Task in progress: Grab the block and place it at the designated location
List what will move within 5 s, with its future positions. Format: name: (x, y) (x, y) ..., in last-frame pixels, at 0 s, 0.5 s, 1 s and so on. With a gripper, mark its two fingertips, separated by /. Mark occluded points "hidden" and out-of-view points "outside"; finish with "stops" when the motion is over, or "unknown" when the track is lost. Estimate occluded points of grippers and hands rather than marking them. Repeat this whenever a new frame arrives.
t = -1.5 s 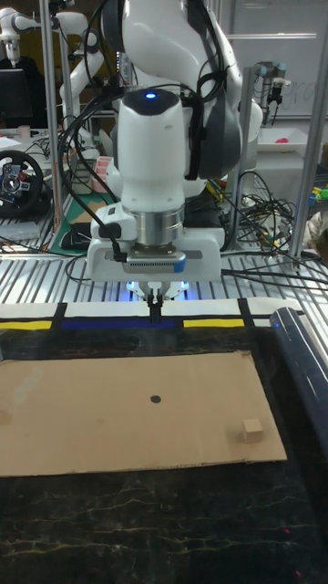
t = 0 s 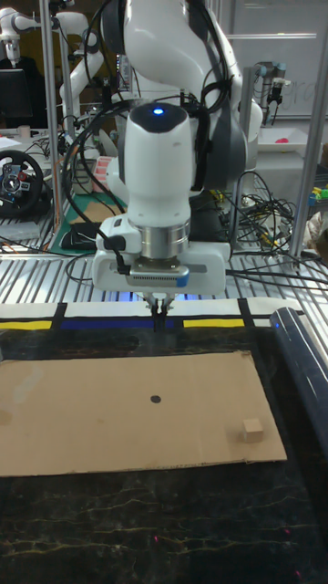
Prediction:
black two-finger gripper: (157, 332)/(163, 332) (160, 345)/(166, 345) (162, 359)/(169, 359) (167, 368)/(173, 368) (181, 370)/(187, 371) (190, 374)/(195, 374) (194, 378)/(200, 378) (199, 381)/(204, 381) (200, 383)/(206, 383) (202, 384)/(207, 384) (206, 388)/(216, 388)

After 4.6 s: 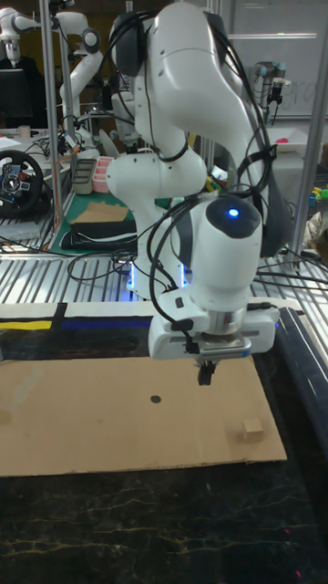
black two-finger gripper: (202, 384)/(208, 384) (206, 389)/(218, 389) (211, 394)/(228, 393) (215, 399)/(239, 398) (220, 404)/(249, 402) (224, 408)/(260, 407) (229, 413)/(270, 411) (233, 418)/(281, 416) (232, 424)/(281, 421) (227, 428)/(277, 425) (226, 429)/(275, 426)

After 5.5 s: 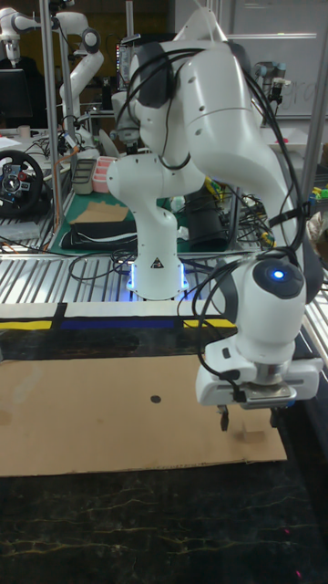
wooden block: (253, 431) (252, 431) (252, 431) (252, 431) (252, 431) (252, 431) (251, 431) (251, 431) (241, 416) (231, 401) (221, 392)
black two-finger gripper: (224, 430)/(274, 426) (226, 431)/(272, 427) (228, 431)/(270, 428) (231, 432)/(268, 429) (233, 432)/(266, 430) (235, 433)/(265, 431) (238, 434)/(263, 432) (240, 434)/(261, 433) (230, 419)/(251, 418) (219, 405)/(241, 403) (210, 395)/(231, 394)

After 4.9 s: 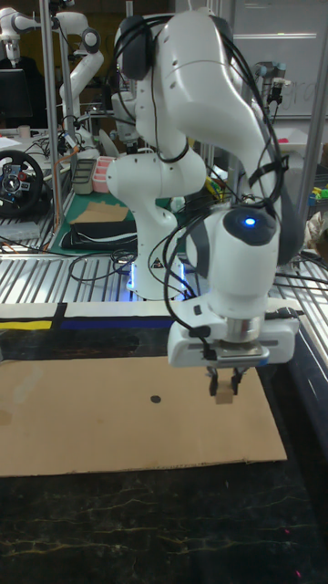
wooden block: (224, 392) (208, 391) (192, 389) (178, 388) (179, 389) (170, 385) (161, 381) (152, 378) (152, 376) (152, 375) (160, 379)
black two-finger gripper: (213, 396)/(235, 394) (197, 394)/(218, 393) (181, 392)/(201, 391) (168, 391)/(188, 390) (169, 392)/(189, 391) (160, 388)/(180, 387) (152, 384)/(171, 383) (143, 380)/(162, 379) (143, 379)/(161, 378) (142, 378)/(161, 376) (150, 382)/(170, 381)

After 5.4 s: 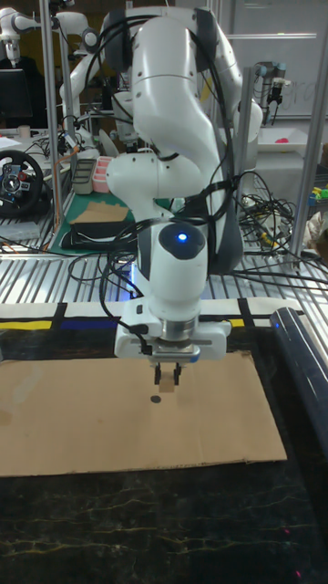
wooden block: (167, 382) (160, 388) (158, 390) (156, 391) (156, 392) stops
black two-finger gripper: (157, 384)/(176, 384) (150, 390)/(170, 390) (148, 392)/(167, 392) (147, 393)/(166, 393) (146, 395)/(166, 394) stops

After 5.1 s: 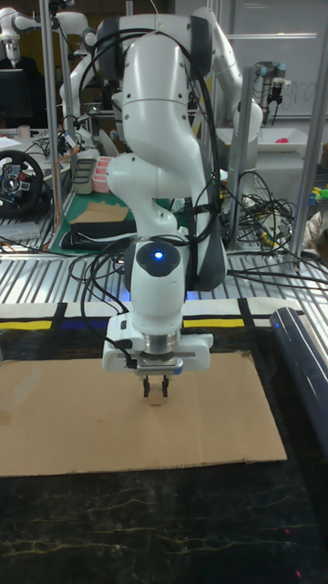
black two-finger gripper: (146, 397)/(165, 397) (146, 397)/(165, 397) (146, 397)/(165, 397) (139, 397)/(172, 397) (133, 395)/(177, 395) (134, 386)/(172, 385) (136, 376)/(167, 376) (137, 367)/(162, 367) (139, 357)/(157, 357) (140, 348)/(152, 348) (141, 338)/(147, 338)

